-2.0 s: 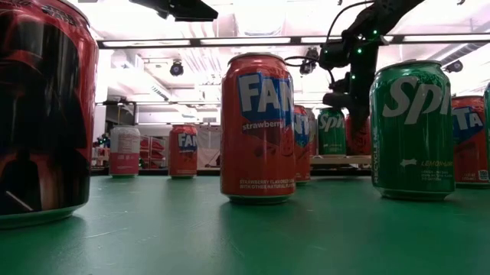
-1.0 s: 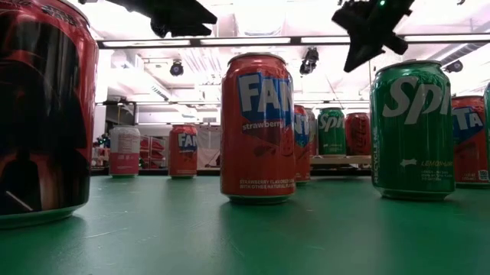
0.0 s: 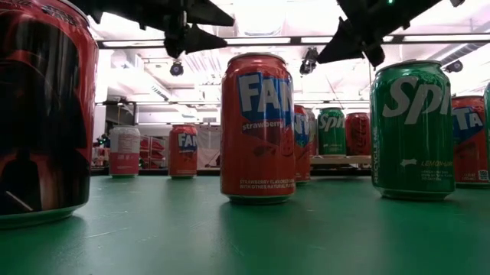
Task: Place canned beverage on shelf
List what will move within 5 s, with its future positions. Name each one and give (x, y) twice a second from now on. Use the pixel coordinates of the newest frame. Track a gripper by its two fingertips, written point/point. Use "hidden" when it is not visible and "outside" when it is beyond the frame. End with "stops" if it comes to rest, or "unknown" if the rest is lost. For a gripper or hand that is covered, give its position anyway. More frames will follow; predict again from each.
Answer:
robot's left gripper: (226, 43)/(232, 25) (227, 49)/(236, 33) (218, 60)/(230, 49) (200, 85)/(209, 81) (210, 77)/(216, 70) (208, 80)/(214, 73) (207, 81)/(212, 75) (207, 81)/(212, 75) (207, 81)/(213, 75) (209, 79)/(214, 74) (209, 77)/(214, 75)
robot's right gripper: (317, 61)/(317, 61) (315, 65)/(315, 65) (315, 65)/(315, 65) (315, 64)/(315, 64) (313, 59)/(313, 59) (307, 41)/(307, 41) (308, 34)/(308, 34) (332, 63)/(332, 63) (400, 60)/(400, 60) (439, 64)/(440, 64) (433, 62)/(451, 67)

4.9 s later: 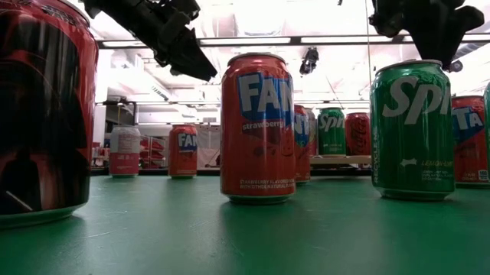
red strawberry Fanta can: (465, 141) (464, 141) (464, 141) (464, 141) (463, 141) (412, 106) (351, 66) (306, 44) (292, 44) stops
robot's left gripper: (209, 77)/(214, 75) (209, 77)/(214, 75) (209, 77)/(214, 75) (209, 77)/(214, 74) (211, 75)/(216, 72) (214, 71)/(219, 67) (226, 52)/(230, 42) (238, 26)/(240, 10) (257, 29)/(264, 17) (266, 38)/(275, 32) (264, 39)/(276, 33)
robot's right gripper: (434, 64)/(446, 68) (431, 62)/(458, 69) (452, 91)/(480, 90) (451, 119)/(479, 117) (455, 125)/(477, 123) (410, 90)/(429, 92) (347, 51)/(364, 59) (308, 26)/(322, 40) (295, 30)/(308, 44) stops

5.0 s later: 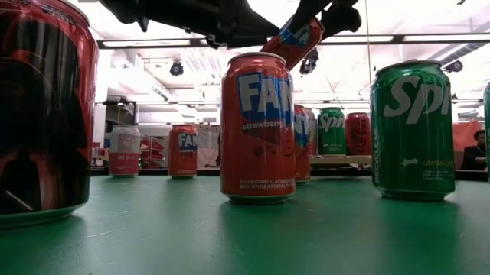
red strawberry Fanta can: (292, 44) (285, 44) (274, 52) (273, 51) (267, 38) (262, 22) (259, 17) (257, 17) (256, 18) (256, 18) (268, 9)
robot's left gripper: (264, 39)/(276, 33) (263, 39)/(275, 37) (268, 53)/(283, 62) (269, 55)/(284, 60) (265, 48)/(282, 49) (257, 11)/(276, 1) (256, 11)/(274, 0) (252, 15)/(272, 5) (252, 16)/(273, 6) (252, 16)/(276, 5) (253, 19)/(276, 9)
robot's right gripper: (294, 32)/(307, 45) (288, 30)/(302, 45) (276, 44)/(291, 57) (273, 42)/(289, 55) (281, 2)/(295, 21) outside outside outside/(268, 1) outside/(269, 2) outside/(270, 1) outside

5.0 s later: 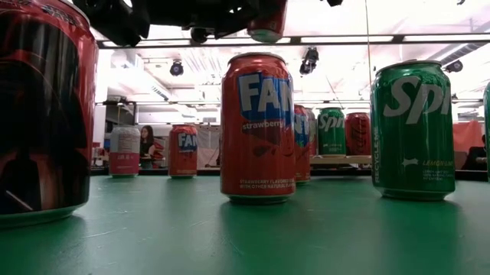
red strawberry Fanta can: (268, 9) (307, 16) (317, 40) (308, 63) (297, 84) (291, 102) hidden hidden hidden hidden hidden
robot's left gripper: (253, 19)/(276, 9) (245, 11)/(260, 2) (209, 7)/outside outside (189, 5)/outside (188, 7)/outside (189, 9)/outside (187, 14)/(194, 1) stops
robot's right gripper: outside outside (313, 17)/(317, 30) (302, 30)/(305, 42) (295, 60)/(300, 70) (283, 88)/(291, 94) (278, 104)/(288, 108) (280, 108)/(291, 111) (282, 111)/(295, 114) stops

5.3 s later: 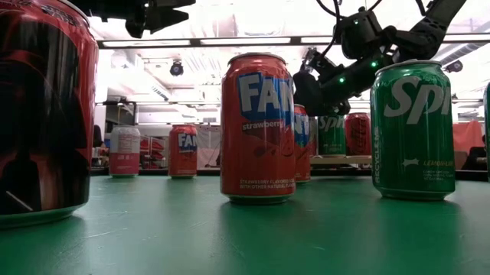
robot's left gripper: (187, 15)/(194, 2) (187, 15)/(194, 2) (187, 14)/(195, 2) (195, 12)/(198, 12) (193, 10)/(193, 10) (193, 8)/(193, 8) stops
robot's right gripper: (283, 110)/(298, 114) (282, 105)/(298, 109) (287, 64)/(300, 74) (298, 47)/(302, 50) (290, 72)/(290, 72) (289, 92)/(289, 92) (289, 102)/(289, 102) (287, 103)/(287, 103) (285, 102)/(285, 102) (285, 103)/(285, 103) (281, 103)/(281, 103)

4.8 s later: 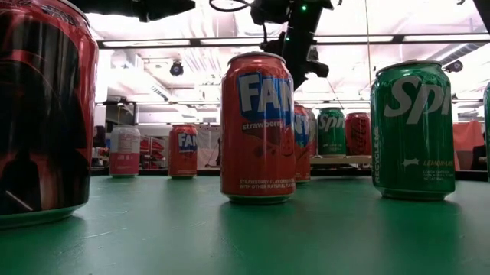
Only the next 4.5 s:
robot's right gripper: (282, 103)/(282, 103) (279, 103)/(279, 103) (289, 88)/(289, 88) (307, 98)/(307, 98) (299, 102)/(300, 102) (296, 105)/(296, 105) (296, 107)/(296, 107) (284, 105)/(284, 105) (286, 108)/(286, 108) (281, 106)/(281, 106)

